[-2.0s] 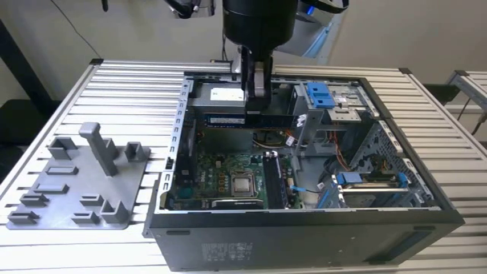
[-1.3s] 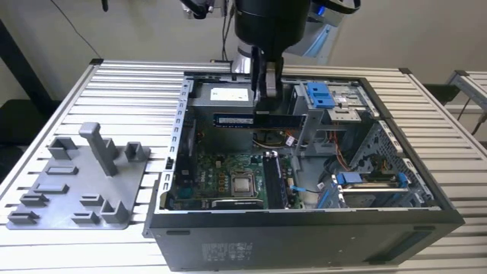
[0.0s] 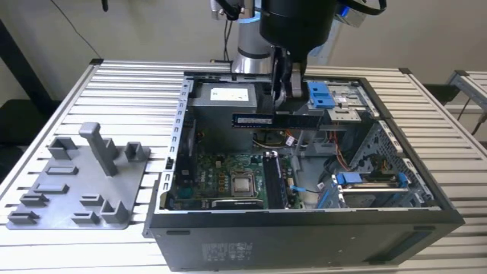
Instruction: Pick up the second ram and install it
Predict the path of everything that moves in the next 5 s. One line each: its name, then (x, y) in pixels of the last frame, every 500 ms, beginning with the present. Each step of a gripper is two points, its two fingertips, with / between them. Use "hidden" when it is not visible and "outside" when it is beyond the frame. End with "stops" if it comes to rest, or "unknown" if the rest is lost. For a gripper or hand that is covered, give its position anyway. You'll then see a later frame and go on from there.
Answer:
RAM stick: (277, 121) (283, 122) (289, 121) (294, 121) (299, 121) (303, 121) (305, 120) (303, 118) (301, 115) (299, 111) (297, 108)
gripper: (279, 119)/(279, 121) (285, 119)/(286, 121) (291, 119)/(291, 121) (295, 119)/(296, 121) (300, 119)/(301, 121) (305, 119)/(306, 121) (308, 119)/(308, 121) (307, 117)/(307, 118) (302, 112)/(303, 114) (297, 108)/(297, 110) (295, 103)/(295, 105)

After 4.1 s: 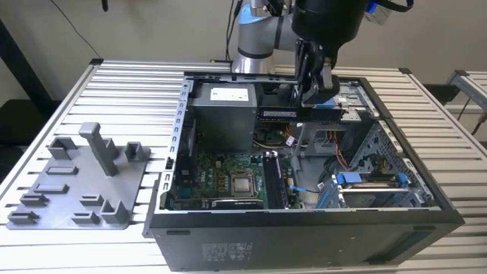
RAM stick: (301, 114) (299, 111) (297, 107) (295, 103) stops
gripper: (301, 112)/(301, 113) (297, 107)/(297, 109) (295, 103)/(295, 104) stops

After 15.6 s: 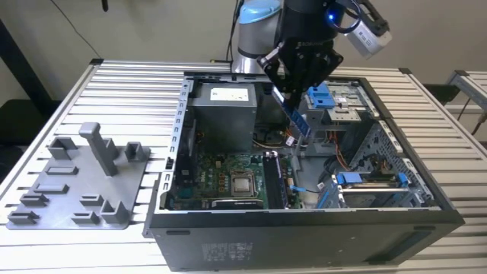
RAM stick: (291, 112) (291, 113) (291, 114) (291, 115) (291, 117) (291, 119) (291, 121) (291, 124) (290, 127) stops
gripper: (291, 107)/(289, 108) (291, 108)/(289, 108) (290, 108)/(288, 108) (290, 109)/(288, 109) (290, 111)/(288, 111) (290, 113)/(288, 113) (290, 116)/(288, 116) (289, 118)/(287, 118) (289, 121)/(287, 121) stops

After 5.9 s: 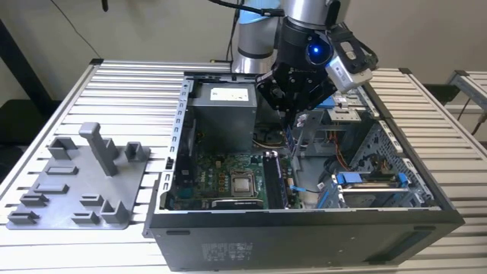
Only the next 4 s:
RAM stick: (288, 133) (288, 135) (288, 137) (287, 138) (287, 140) (286, 143) (282, 147) (279, 151) (277, 155)
gripper: (288, 125)/(286, 125) (287, 128)/(285, 128) (287, 129)/(285, 129) (287, 130)/(285, 130) (286, 132)/(284, 132) (286, 135)/(283, 135) (282, 138)/(280, 138) (279, 141)/(277, 141) (278, 145)/(276, 145)

